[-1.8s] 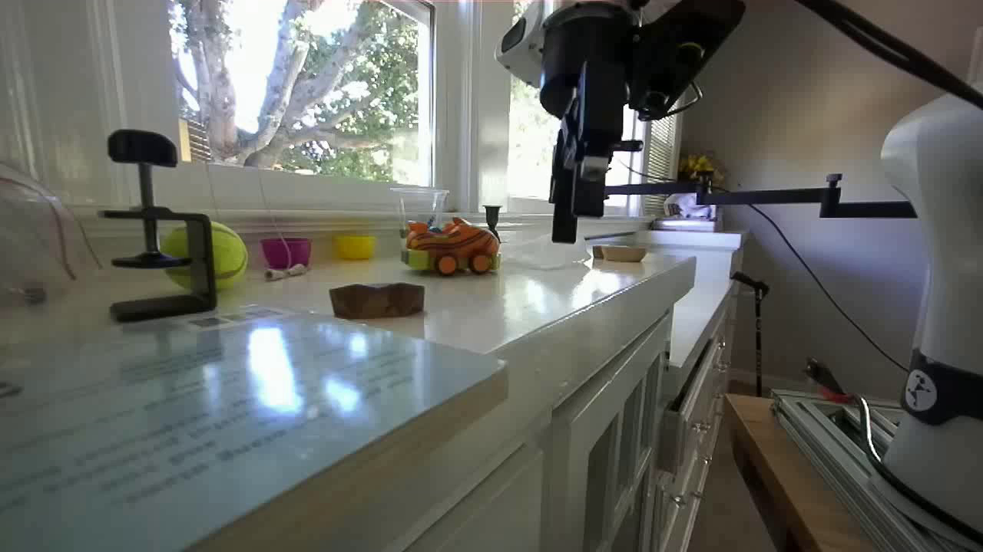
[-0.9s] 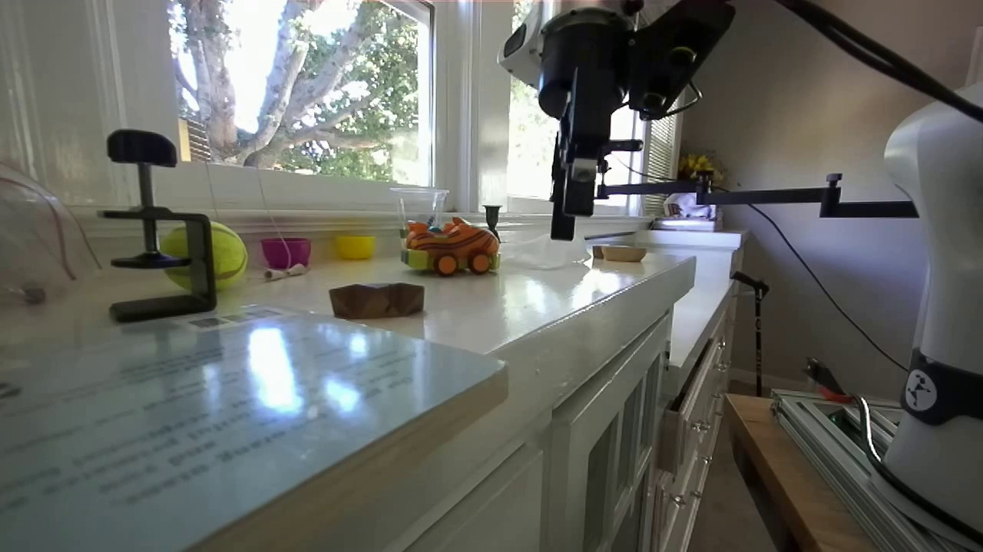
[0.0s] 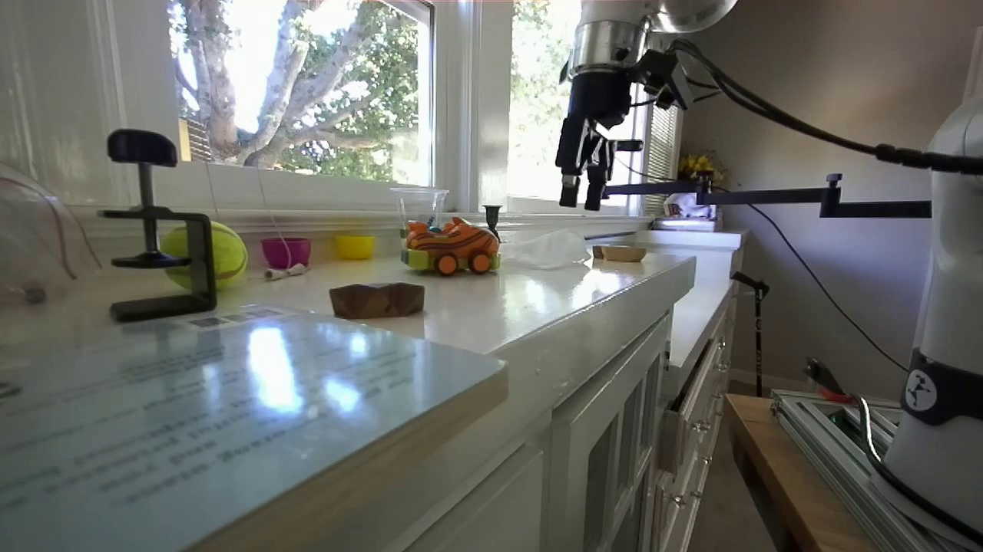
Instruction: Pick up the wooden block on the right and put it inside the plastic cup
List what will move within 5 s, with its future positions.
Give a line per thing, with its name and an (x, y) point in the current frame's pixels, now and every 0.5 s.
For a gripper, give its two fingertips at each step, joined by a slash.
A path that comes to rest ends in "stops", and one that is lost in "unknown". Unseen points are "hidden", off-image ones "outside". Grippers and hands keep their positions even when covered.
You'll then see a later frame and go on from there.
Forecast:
gripper: (590, 210)/(569, 207) (629, 208)/(601, 207) (663, 227)/(635, 217) (658, 219)/(641, 207) (657, 218)/(645, 212) (625, 226)/(626, 227) (618, 237)/(621, 239) (638, 244)/(638, 245) (635, 250)/(634, 252) (614, 257)/(612, 259) (608, 255)/(607, 257)

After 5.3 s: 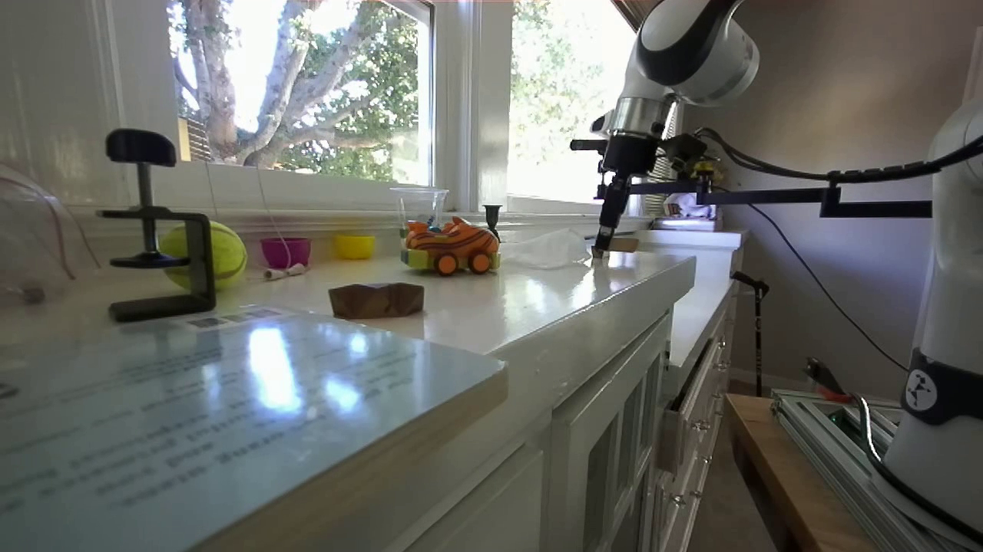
light wooden block: (616, 244) (568, 208) (556, 203) (523, 197) (473, 164) (435, 138) (435, 155) (436, 173) (426, 174) (409, 165) (404, 177)
gripper: (603, 248)/(602, 249) (556, 210)/(554, 211) (539, 202)/(537, 203) (513, 200)/(509, 202) (461, 155)/(456, 157) (408, 118)/(402, 120) (422, 144)/(416, 145) (433, 172)/(427, 174) (413, 168)/(408, 170) (394, 152)/(389, 154) (391, 168)/(387, 170)

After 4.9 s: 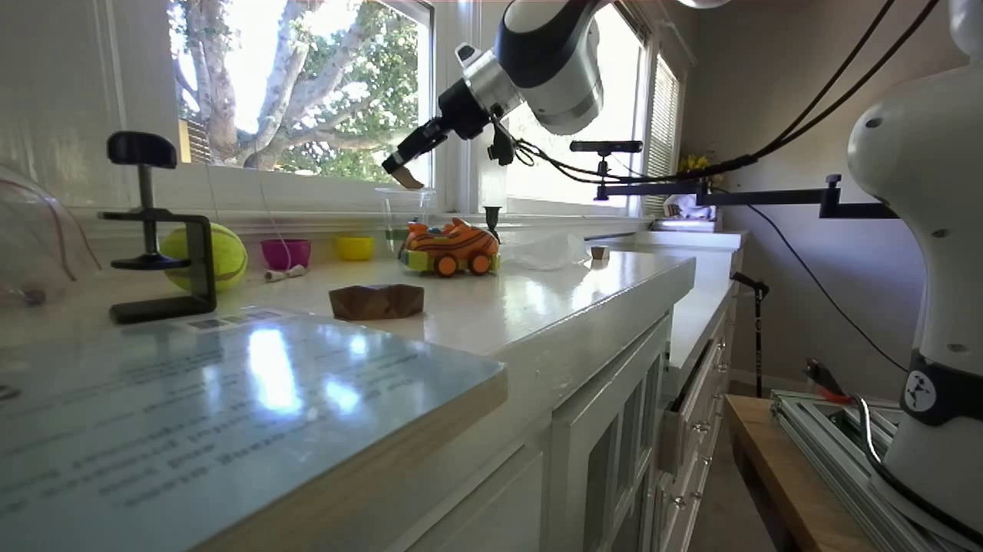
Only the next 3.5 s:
light wooden block: (404, 175) (408, 194) (406, 227) (405, 241) stops
gripper: (390, 166)/(386, 168) (396, 185)/(392, 187) (394, 185)/(386, 191) (382, 149)/(371, 153) (410, 164)/(403, 162) (432, 170)/(425, 175) (430, 186)/(407, 197) (433, 189)/(405, 199)

